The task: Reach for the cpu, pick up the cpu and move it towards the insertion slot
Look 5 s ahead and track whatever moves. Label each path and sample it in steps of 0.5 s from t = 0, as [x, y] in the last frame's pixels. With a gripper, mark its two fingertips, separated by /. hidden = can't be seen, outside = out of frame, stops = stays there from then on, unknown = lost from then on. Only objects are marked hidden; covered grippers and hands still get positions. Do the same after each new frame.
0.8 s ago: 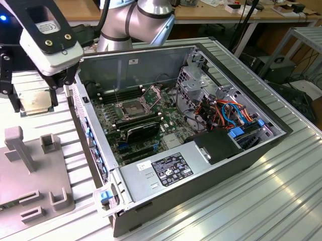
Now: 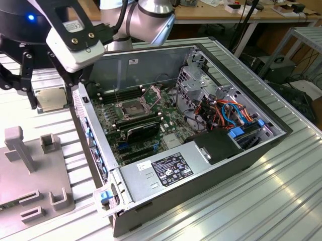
silver square CPU: [52, 99] [62, 98] [73, 96] [84, 94] [94, 91] [105, 89] [115, 87] [124, 85] [133, 82] [143, 79] [152, 76]
gripper: [70, 104]/[40, 108] [76, 103]/[47, 106] [82, 102]/[54, 105] [97, 98]/[71, 102] [108, 96]/[83, 99] [119, 93]/[95, 96] [126, 92]/[103, 95] [134, 91]/[112, 93] [145, 88]/[124, 90] [155, 84]/[135, 87] [160, 81]/[142, 83]

